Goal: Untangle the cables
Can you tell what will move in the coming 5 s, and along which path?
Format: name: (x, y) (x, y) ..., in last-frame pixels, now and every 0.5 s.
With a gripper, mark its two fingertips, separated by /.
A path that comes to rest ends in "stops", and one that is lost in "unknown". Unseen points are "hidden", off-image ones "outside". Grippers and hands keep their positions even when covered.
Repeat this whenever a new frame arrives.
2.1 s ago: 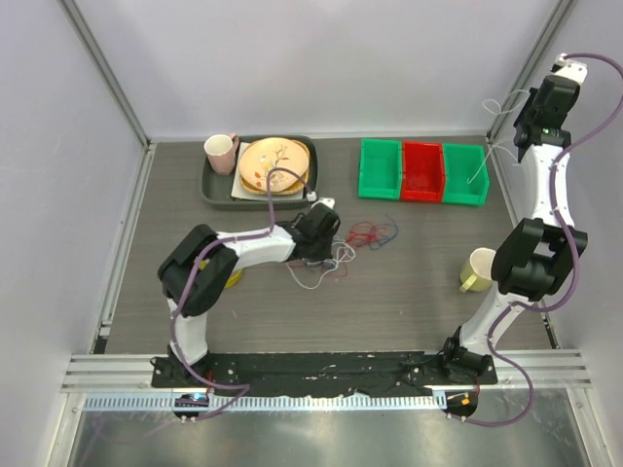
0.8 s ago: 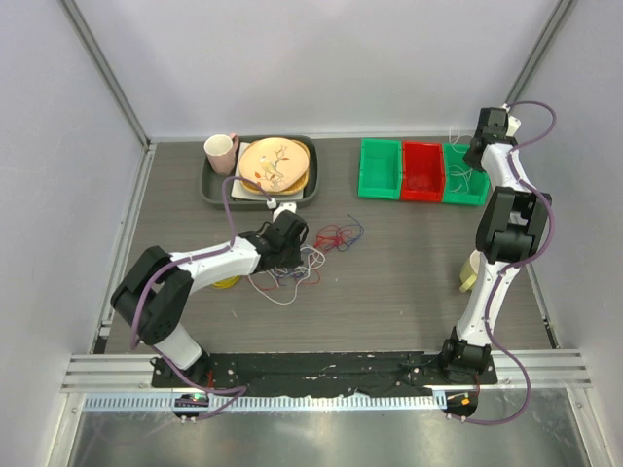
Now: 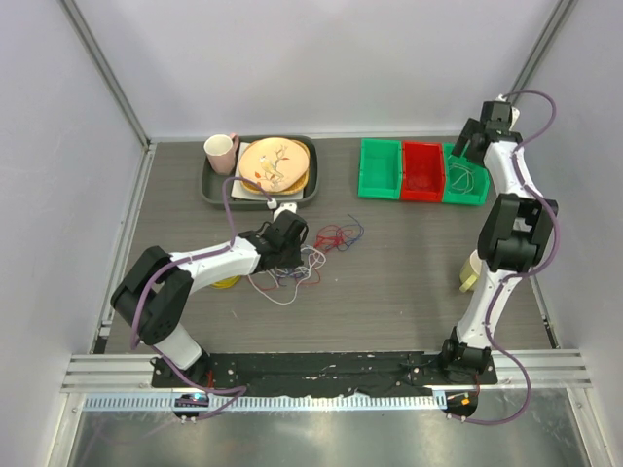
long white cable: (289, 270) (285, 274) (282, 277) (282, 278) (281, 278) (277, 278) (287, 276) (298, 275) stops
blue cable: (349, 234) hidden hidden (332, 232) (330, 232) (379, 225) (424, 222) (395, 227) (367, 228) (380, 224) (408, 219)
blue cable: (289, 270) (285, 273) (281, 276) (279, 278) (277, 279) (258, 286) (252, 285) (263, 283) (266, 286) stops
red cable: (331, 239) (321, 242) (314, 245) (312, 245) (311, 245) (352, 237) (393, 242) (374, 266) (355, 275) (355, 261) (350, 241)
red cable: (295, 271) (294, 271) (294, 272) (293, 272) (292, 272) (293, 266) (306, 263) (322, 271) (331, 275) (330, 267) (311, 254)
robot's left gripper: (297, 260)/(297, 260) (293, 258)/(294, 258) (285, 269)/(285, 269) (285, 271)/(285, 271) (284, 271)/(284, 271) (259, 269)/(259, 269) (224, 271)/(224, 271) (259, 259)/(292, 255) (344, 252)/(368, 266) (372, 246)/(377, 249) (294, 250)/(294, 250)
robot's right gripper: (459, 156)/(488, 168) (363, 183)/(394, 179) (331, 246)/(354, 233) (331, 238)/(346, 231) (324, 228)/(340, 223) (366, 215)/(367, 215) (453, 202)/(454, 203) (399, 205)/(400, 205) (376, 208)/(376, 208) (382, 202)/(382, 202) (443, 207)/(444, 208)

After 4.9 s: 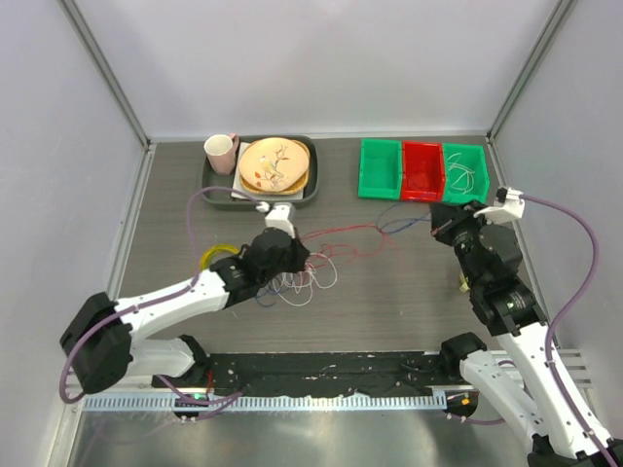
long white cable: (298, 276) (298, 289) (291, 293) (276, 295) (266, 298) (268, 298) (268, 298) (269, 298) (270, 299) stops
blue cable: (401, 219) (444, 232) (462, 240) (459, 222) (427, 184) (383, 158) (379, 168) stops
blue cable: (269, 286) (270, 288) (267, 289) (258, 289) (251, 290) stops
red cable: (351, 240) (351, 248) (350, 250) (321, 246) (294, 244) (293, 245) (293, 245) (293, 245) (299, 251) (310, 261) (315, 257)
red cable: (321, 255) (262, 260) (241, 268) (231, 272) (228, 272) (236, 265) (241, 265) (245, 265) (271, 275) (306, 295) (307, 286)
robot's left gripper: (306, 251)/(307, 251) (231, 260)/(231, 260) (215, 269)/(216, 269) (180, 281)/(180, 281) (204, 270)/(205, 270) (223, 261)/(224, 261) (226, 259)/(226, 259) (234, 259)/(234, 259) (270, 266)/(271, 266) (301, 274)/(301, 274) (297, 271)/(298, 271)
robot's right gripper: (434, 204)/(435, 204) (474, 219)/(475, 219) (502, 233)/(503, 234) (517, 216)/(518, 217) (447, 165)/(448, 166) (393, 138)/(394, 139) (385, 157)/(388, 158) (382, 141)/(402, 144) (335, 243)/(354, 233) (316, 278)/(329, 259) (318, 270)/(319, 270)

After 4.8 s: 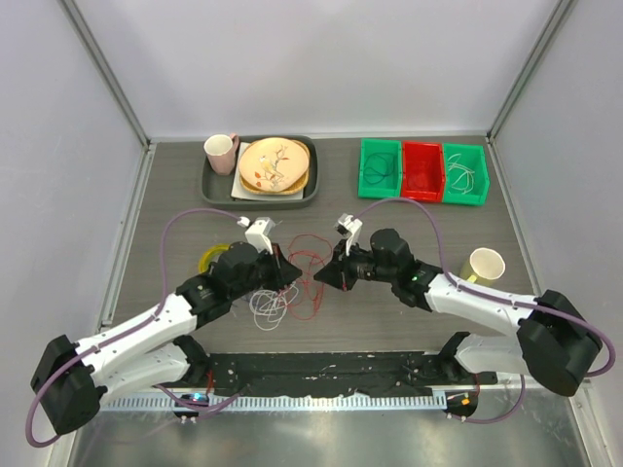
long white cable: (272, 303) (271, 303) (289, 297) stops
red cable: (310, 261) (326, 249) (345, 234) (343, 196) (351, 171) (392, 104) (408, 96) (417, 102) (428, 122) (427, 153) (422, 170)
red cable: (305, 292) (313, 272) (336, 265) (325, 280) stops
robot's left gripper: (300, 271)/(300, 271) (264, 267)/(292, 267) (271, 273)/(301, 277) (309, 249)/(336, 260) (289, 257)/(320, 261) (254, 256)/(287, 249) (244, 258)/(278, 251) (242, 258)/(277, 252) (242, 259)/(277, 253) (243, 262)/(278, 257) (244, 263)/(279, 258)
robot's right gripper: (315, 276)/(316, 275) (356, 234)/(356, 234) (367, 189)/(368, 188) (359, 122)/(360, 121) (371, 101)/(372, 100) (395, 77)/(396, 77) (460, 15)/(461, 15) (454, 22)/(455, 23) (449, 60)/(450, 61) (445, 107)/(446, 107) (437, 148)/(437, 149)

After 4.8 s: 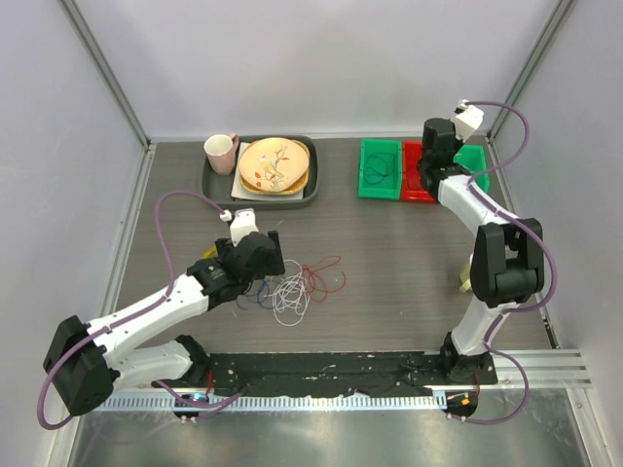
long white cable: (289, 293) (289, 293) (289, 293) (289, 293) (289, 293) (288, 292) (285, 289) (263, 286) (235, 298) (251, 297) (288, 288)
blue cable: (258, 291) (258, 291) (258, 291) (258, 291) (258, 291) (258, 291) hidden (238, 282) (237, 289) (258, 296) (295, 280)
red cable: (323, 277) (323, 277) (323, 277) (323, 277) (322, 277) (320, 273) (318, 261) (372, 240) (421, 240) (427, 238) (425, 201)
robot's left gripper: (244, 263)/(278, 258) (245, 264)/(280, 260) (249, 266)/(283, 263) (252, 269)/(286, 266) (251, 284)/(284, 278) (267, 299)/(296, 295) (284, 290)/(285, 290) (239, 282)/(240, 282) (206, 288)/(207, 288) (278, 268)/(278, 268) (294, 273)/(294, 272)
robot's right gripper: (441, 141)/(442, 142) (428, 163)/(429, 164) (420, 166)/(423, 167) (421, 133)/(447, 149) (350, 213)/(379, 209) (328, 269)/(351, 253) (326, 246)/(328, 245) (388, 223)/(388, 223) (457, 237)/(458, 237) (443, 239)/(444, 239) (444, 211)/(445, 211)

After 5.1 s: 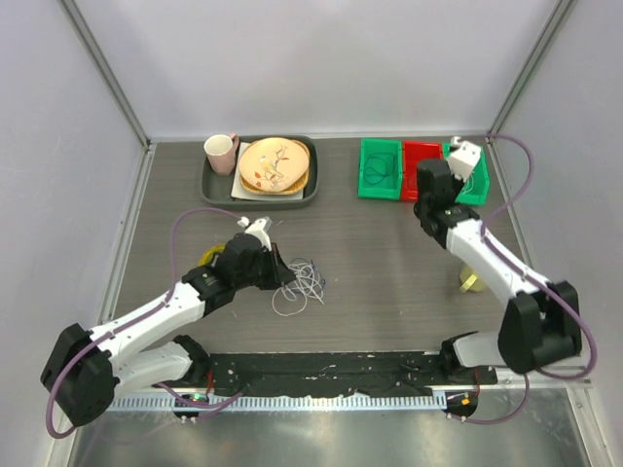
long white cable: (299, 285) (299, 285) (298, 285) (298, 285) (298, 285) (297, 285) (295, 285) (290, 287) (287, 289) (281, 289) (268, 288)
blue cable: (307, 275) (306, 275) (305, 275) (305, 275) (305, 275) (304, 275) (303, 273) (294, 273) (289, 274) (294, 273) (307, 267)
red cable: (424, 190) hidden (422, 169) stops
robot's left gripper: (294, 276)/(294, 276) (293, 279)/(294, 279) (291, 278)/(292, 278) (291, 278)/(291, 278) (287, 274)/(288, 274) (285, 273)/(286, 273) (283, 270)/(284, 270) (278, 272)/(279, 272) (275, 281)/(276, 281) (274, 282)/(275, 282) (241, 280)/(242, 280)
robot's right gripper: (446, 183)/(447, 183) (442, 154)/(443, 154) (460, 156)/(461, 156) (439, 152)/(440, 152) (426, 161)/(429, 162) (418, 155)/(442, 160) (359, 150)/(385, 141) (332, 261)/(355, 252) (310, 266)/(333, 259) (293, 271)/(300, 268) (330, 255)/(330, 255)

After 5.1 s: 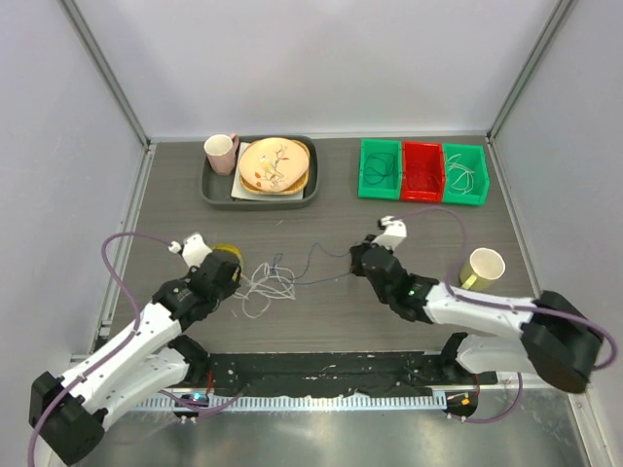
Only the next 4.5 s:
long white cable: (264, 287) (246, 286) (244, 284) (259, 286) stops
blue cable: (311, 266) (359, 268) (393, 261) (379, 210) (370, 158) (372, 161) (376, 166) (377, 170) stops
robot's left gripper: (228, 281)/(229, 280) (204, 287)/(204, 286) (245, 267)/(246, 267) (275, 270)/(276, 270) (279, 278)/(280, 277) (278, 279)/(279, 278) (280, 279)/(280, 279) (280, 274)/(281, 273) (278, 272)/(280, 272) (249, 281)/(277, 271)
robot's right gripper: (355, 248)/(355, 249) (419, 253)/(420, 254) (415, 250)/(416, 250) (405, 184)/(405, 184) (388, 127)/(389, 128) (398, 139)/(399, 139) (381, 144)/(382, 144) (375, 157)/(386, 157) (345, 180)/(372, 176) (296, 276)/(317, 259)

